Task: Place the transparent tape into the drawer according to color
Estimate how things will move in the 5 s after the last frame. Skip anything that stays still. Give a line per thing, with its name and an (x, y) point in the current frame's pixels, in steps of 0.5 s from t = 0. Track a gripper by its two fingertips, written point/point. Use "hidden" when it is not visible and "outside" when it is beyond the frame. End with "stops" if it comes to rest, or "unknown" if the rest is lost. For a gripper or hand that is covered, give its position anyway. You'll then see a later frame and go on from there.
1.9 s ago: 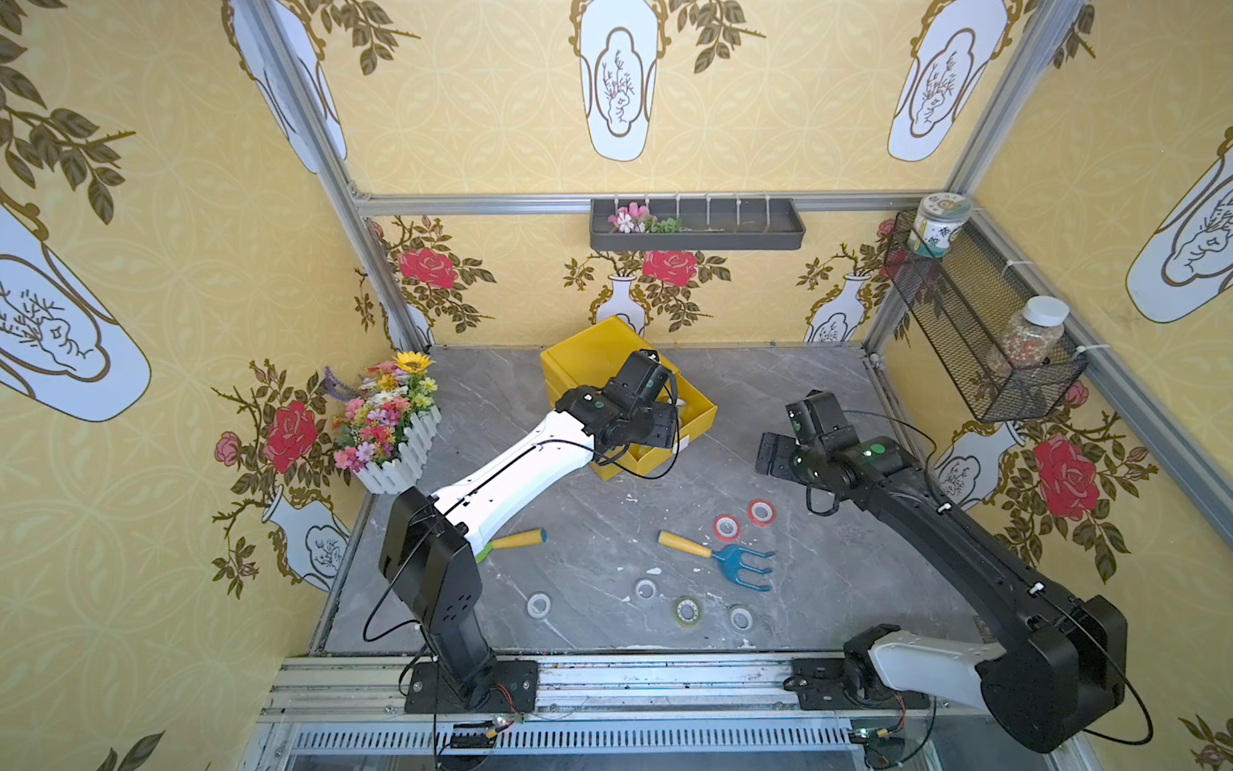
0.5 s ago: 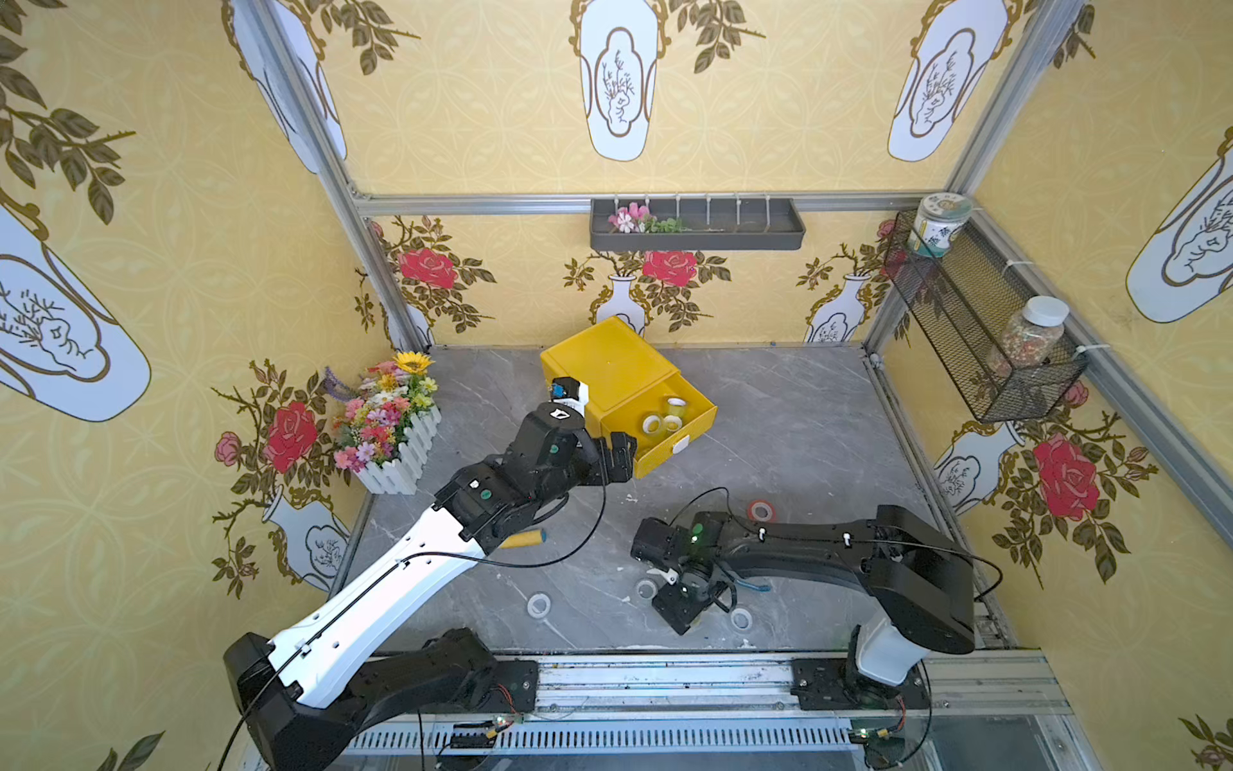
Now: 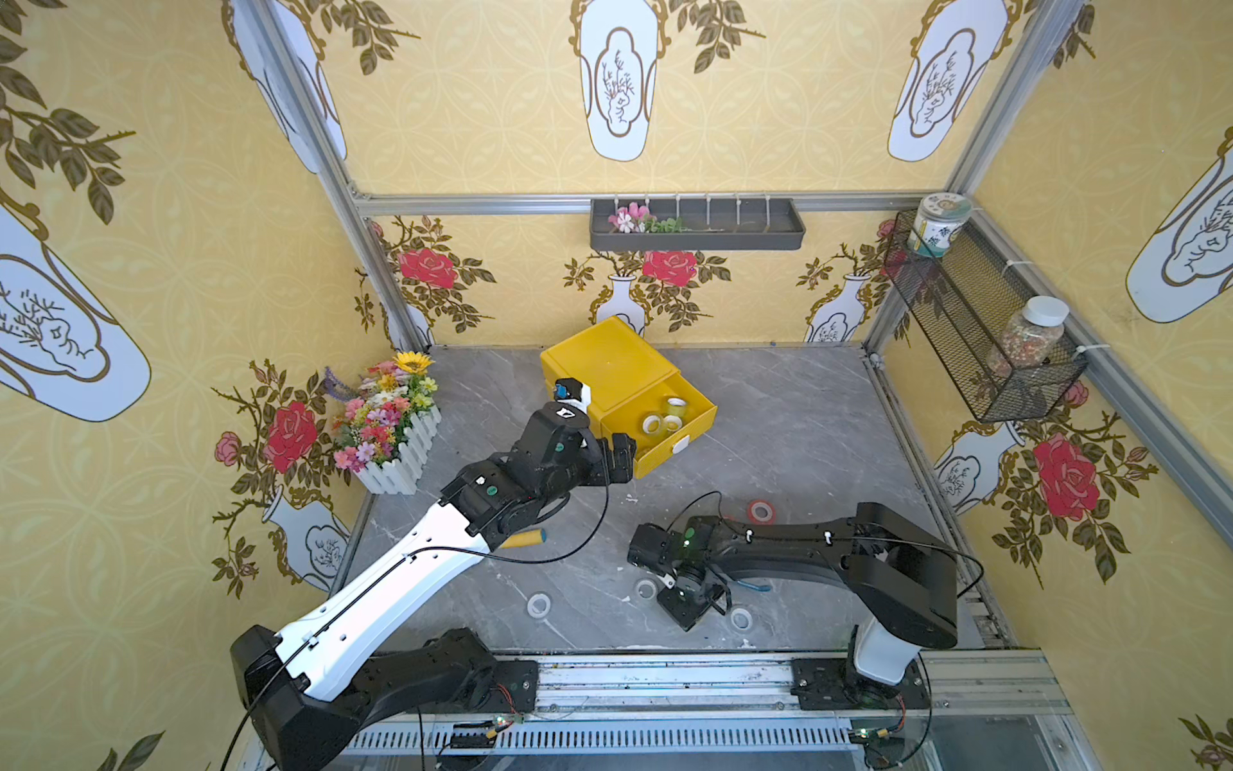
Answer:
yellow plastic drawer: (651, 416) (651, 416) (651, 416) (651, 416) (651, 416) (651, 416) (638, 403) (625, 389) (615, 378) stops
left gripper: (632, 441)/(628, 478) (626, 453)/(624, 490) (619, 462)/(618, 501) (613, 458)/(614, 495) (604, 427)/(610, 461) (595, 372)/(609, 405) stops
right gripper: (692, 621)/(672, 601) (694, 571)/(678, 553) (690, 466)/(679, 449) (669, 429)/(659, 405) (672, 446)/(662, 415) (694, 482)/(684, 459) (678, 463)/(670, 442) (663, 445)/(656, 424) (650, 430)/(645, 412) stops

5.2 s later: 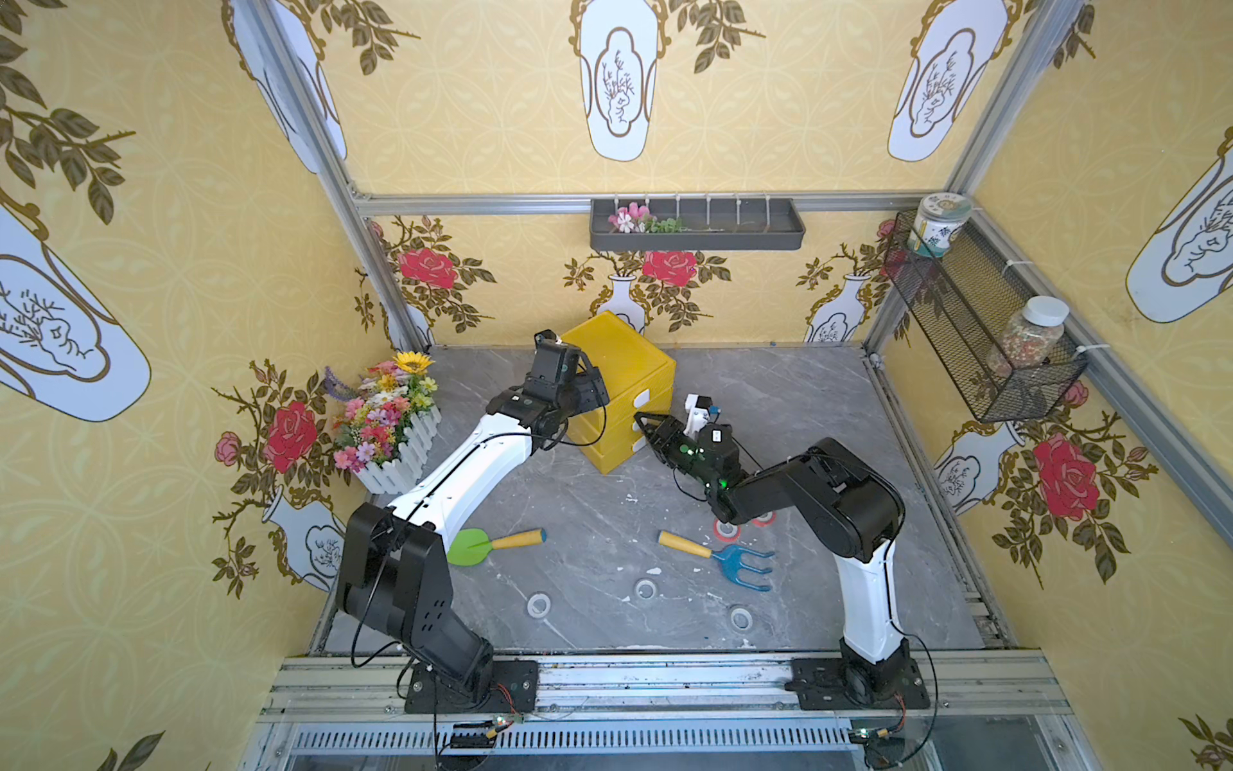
yellow plastic drawer: (613, 401) (613, 401) (628, 416) (640, 428) stops
left gripper: (593, 370)/(607, 403) (595, 370)/(609, 401) (597, 368)/(611, 399) (597, 368)/(611, 399) (592, 370)/(605, 402) (586, 372)/(600, 404) (581, 382)/(595, 414) (579, 419)/(593, 452) (577, 457)/(591, 490) (576, 480)/(589, 513) (576, 480)/(589, 513)
right gripper: (640, 422)/(638, 412) (640, 422)/(638, 414) (657, 439)/(655, 432) (669, 451)/(667, 445) (675, 457)/(671, 445) (682, 463)/(675, 444) (685, 478)/(675, 453) (671, 526)/(657, 503) (658, 574)/(640, 552) (650, 602)/(631, 581) (653, 598)/(634, 578)

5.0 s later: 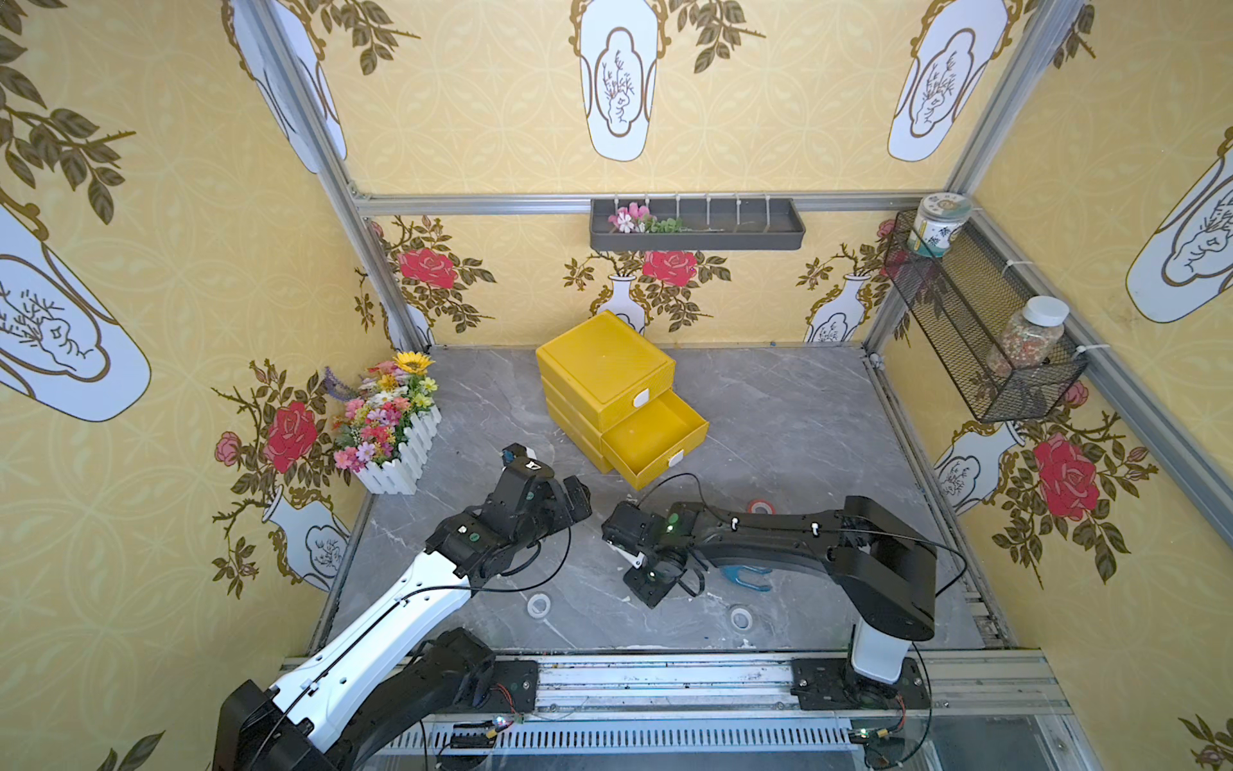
left gripper: (576, 480)/(589, 513) (578, 482)/(591, 514) (579, 482)/(592, 515) (579, 482)/(593, 516) (580, 482)/(593, 516) (577, 519)/(588, 553) (563, 564)/(574, 594) (541, 592)/(554, 614) (536, 596)/(547, 613) (552, 567)/(563, 584) (594, 497)/(602, 513)
right gripper: (653, 598)/(634, 578) (664, 535)/(648, 517) (664, 501)/(651, 479) (661, 475)/(650, 447) (658, 449)/(649, 415) (664, 460)/(655, 425) (671, 471)/(662, 437) (676, 470)/(668, 436) (679, 470)/(671, 436) (682, 468)/(675, 434) (688, 464)/(683, 429)

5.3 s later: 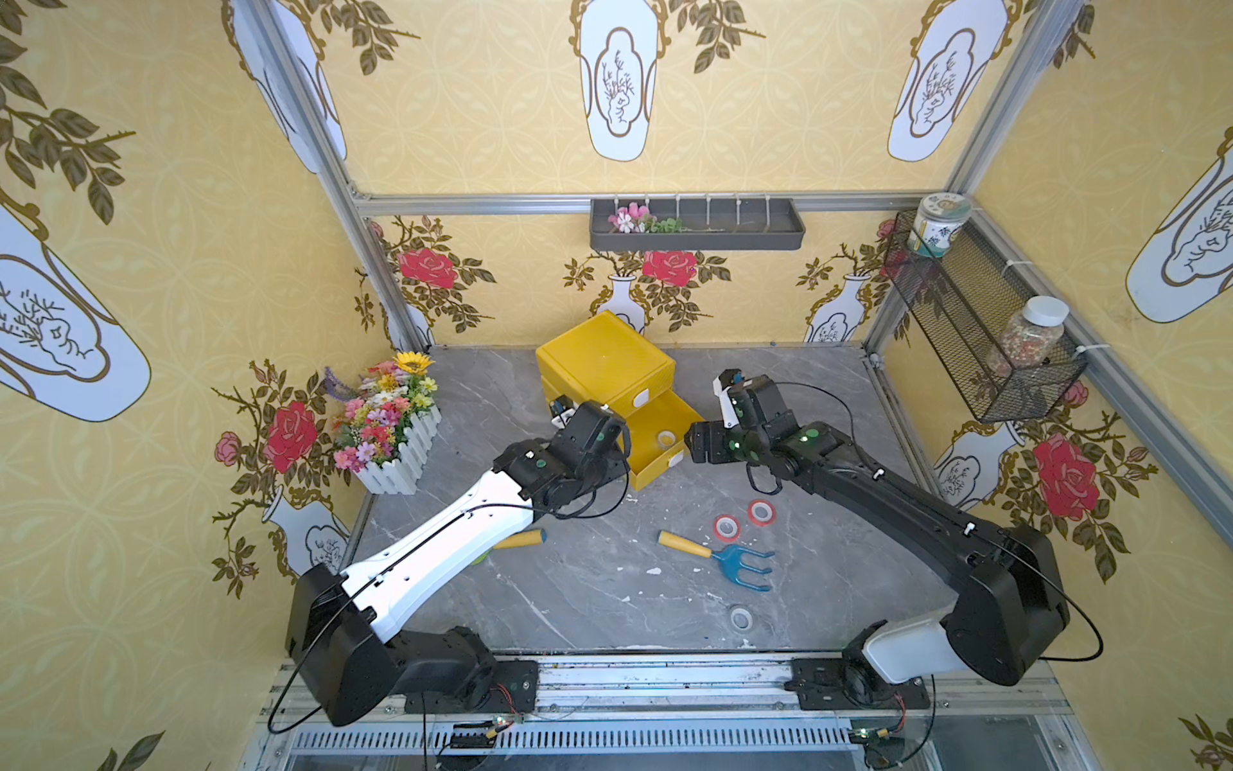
left gripper: (618, 455)/(626, 470) (634, 443)/(643, 460) (649, 432)/(659, 449) (642, 421)/(653, 450) (634, 419)/(645, 455) (624, 430)/(636, 466) (622, 434)/(634, 468) (622, 434)/(634, 468) (603, 435)/(617, 470) (590, 432)/(605, 467) (585, 425)/(602, 458)
right gripper: (692, 461)/(688, 426) (701, 472)/(698, 437) (711, 484)/(709, 447) (705, 524)/(703, 486) (707, 569)/(703, 531) (722, 623)/(713, 586) (728, 628)/(715, 596) (709, 613)/(703, 592) (684, 517)/(679, 498) (665, 454)/(661, 434) (656, 443)/(652, 414)

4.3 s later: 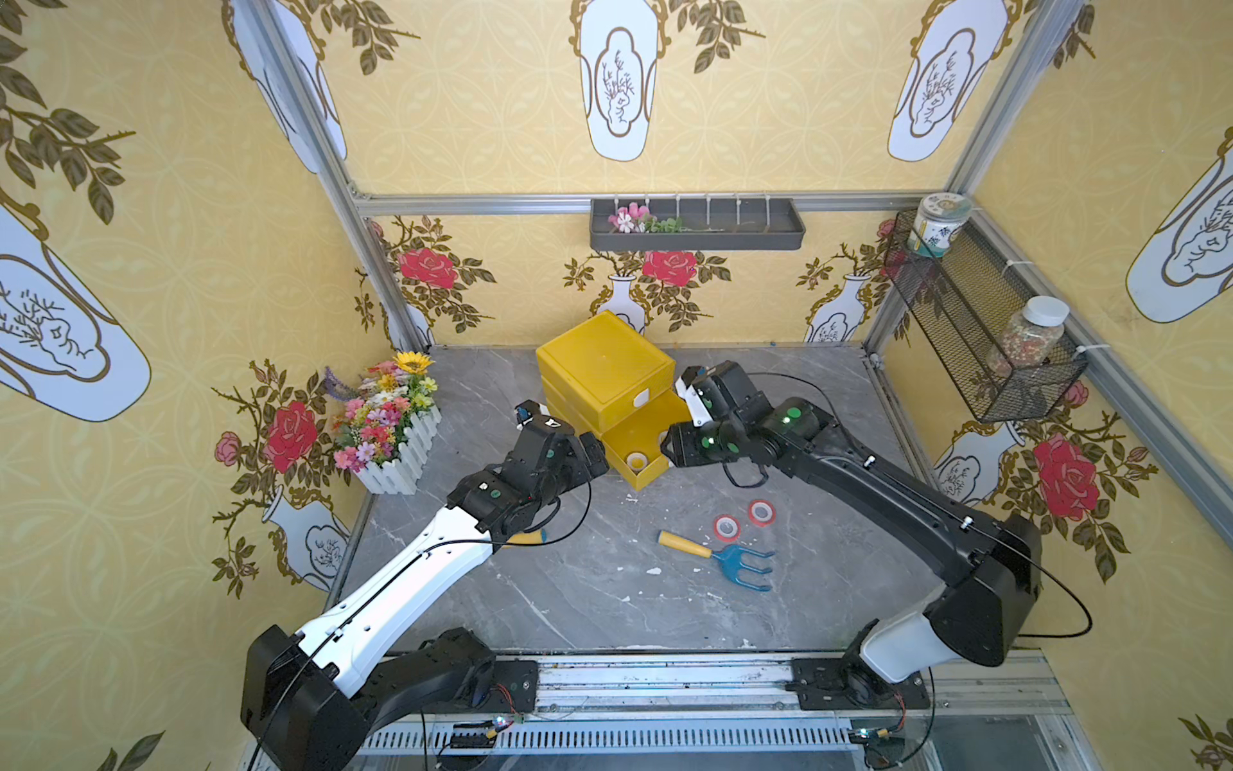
yellow plastic drawer: (645, 434) (645, 434) (645, 434) (645, 434) (644, 433) (635, 423) (620, 409) (609, 397) stops
left gripper: (591, 436)/(607, 470) (587, 428)/(603, 462) (583, 420)/(600, 453) (586, 386)/(603, 419) (588, 368)/(604, 399) stops
right gripper: (669, 459)/(665, 441) (660, 447)/(656, 422) (651, 436)/(647, 403) (670, 449)/(667, 414) (681, 461)/(679, 436) (674, 460)/(671, 443) (661, 453)/(657, 439) (650, 447)/(644, 435) (646, 446)/(639, 432) (641, 444)/(635, 429) (636, 436)/(634, 430)

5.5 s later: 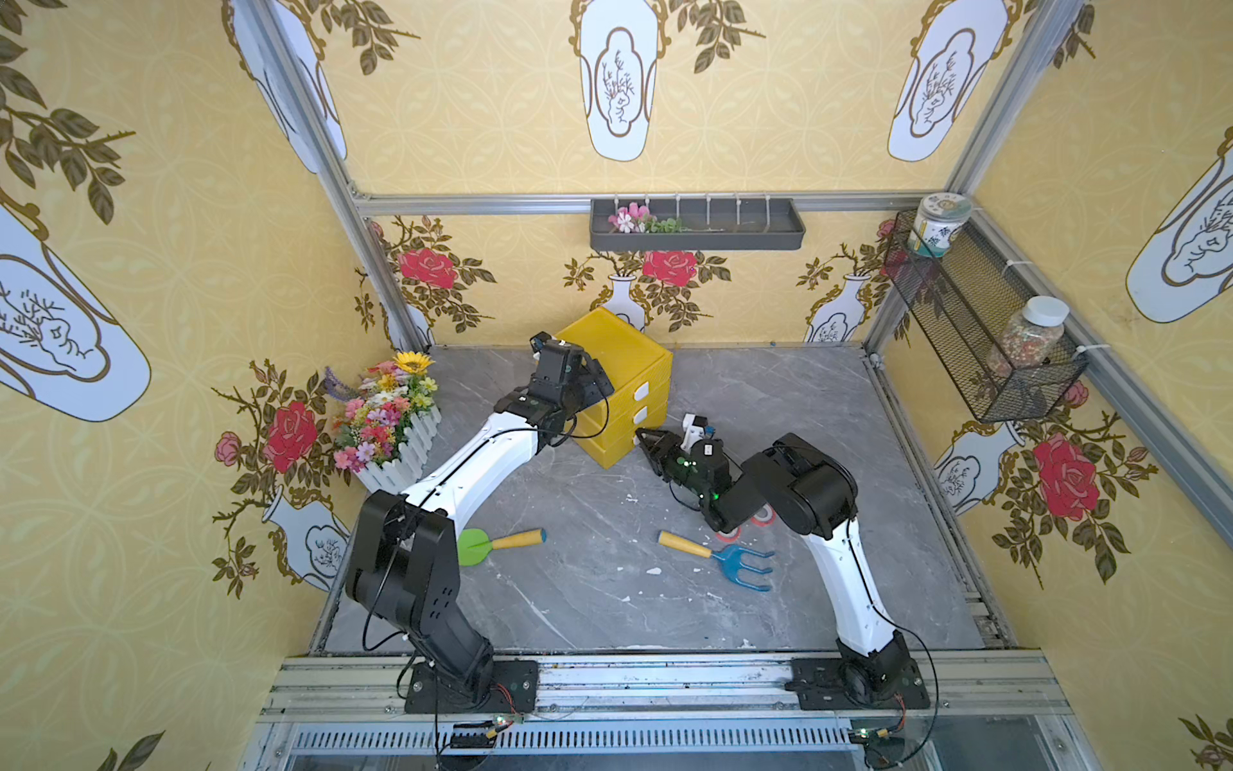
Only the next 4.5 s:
right gripper: (638, 436)/(636, 430) (647, 443)/(645, 438) (641, 440)/(637, 430) (640, 435)/(637, 428) (644, 437)/(642, 429) (638, 439)/(634, 430) (638, 438)/(636, 432) (645, 441)/(644, 436) (653, 447)/(651, 441) (665, 449)/(663, 441)

